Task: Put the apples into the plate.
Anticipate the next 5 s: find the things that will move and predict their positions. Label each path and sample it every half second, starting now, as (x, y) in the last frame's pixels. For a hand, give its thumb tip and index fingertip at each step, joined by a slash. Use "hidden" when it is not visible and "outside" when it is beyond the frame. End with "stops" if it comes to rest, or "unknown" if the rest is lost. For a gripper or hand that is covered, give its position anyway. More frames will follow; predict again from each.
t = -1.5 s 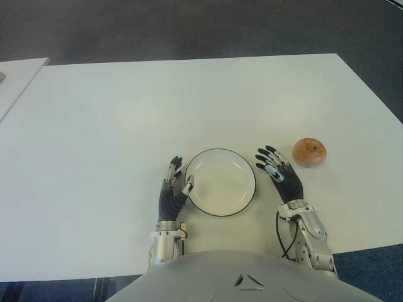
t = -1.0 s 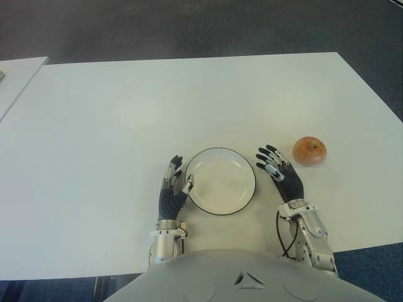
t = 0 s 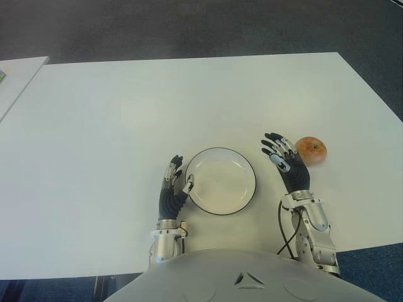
red-yellow apple: (310, 151) (310, 151) (310, 151) (310, 151) (310, 151) (310, 151) (310, 151) (310, 151) (311, 148) (312, 144) (312, 141)
right robot hand: (271, 156)/(271, 133) (266, 154)/(272, 120) (260, 152)/(272, 106) (273, 141)/(286, 97) (293, 138)/(307, 104) (295, 142)/(308, 111) (292, 144)/(305, 115) (289, 148)/(301, 120) (288, 150)/(299, 123) (290, 146)/(301, 120) (290, 143)/(302, 118)

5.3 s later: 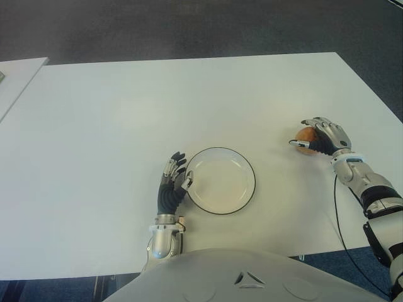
red-yellow apple: (312, 141) (312, 141) (312, 141) (313, 142) (310, 141) (306, 123) (285, 129) (263, 135) (243, 156) (226, 175) (226, 179)
right robot hand: (289, 142)/(302, 122) (289, 143)/(305, 127) (290, 144)/(306, 128) (290, 144)/(306, 128) (288, 144)/(303, 128) (284, 128)/(297, 109) (265, 140)/(274, 114) (246, 153)/(250, 120) (229, 179)/(228, 141) (215, 202)/(209, 161) (216, 206)/(210, 166)

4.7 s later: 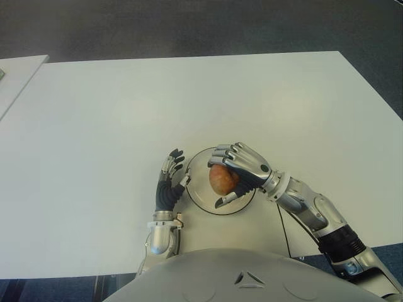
right robot hand: (216, 206)/(209, 165) (217, 206)/(211, 167) (218, 207)/(212, 168) (218, 207)/(212, 169) (217, 203)/(213, 166) (215, 199)/(213, 164) (212, 199)/(204, 154) stops

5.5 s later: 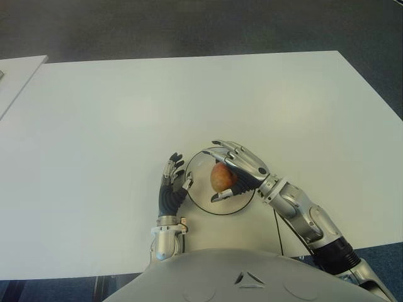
red-yellow apple: (226, 177) (225, 177) (223, 176) (220, 174) (216, 173) (217, 172) (222, 177) (218, 174) (219, 176) stops
left robot hand: (191, 172)/(176, 154) (191, 172)/(176, 154) (191, 172)/(176, 154) (191, 172)/(175, 154) (191, 172)/(175, 154) (191, 172)/(176, 154) (191, 173)/(176, 154) (189, 171)/(175, 153) (182, 169)/(169, 151) (171, 168)/(157, 153) (160, 168)/(145, 155)
right robot hand: (212, 200)/(203, 152) (211, 201)/(202, 152) (210, 200)/(201, 152) (210, 199)/(200, 151) (209, 197)/(200, 151) (210, 193)/(201, 147) (217, 184)/(208, 139) (241, 151)/(238, 117) (263, 140)/(261, 119) (267, 144)/(266, 126) (272, 149)/(272, 132)

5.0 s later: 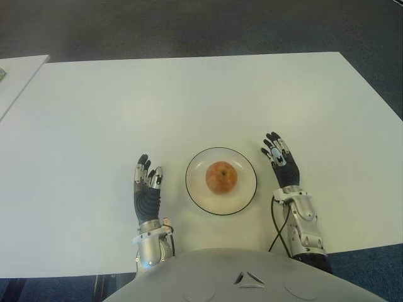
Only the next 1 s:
left robot hand: (159, 168)/(144, 155) (162, 173)/(148, 160) (167, 174)/(154, 159)
right robot hand: (272, 149)/(272, 133) (271, 154)/(271, 137) (273, 161)/(274, 141)

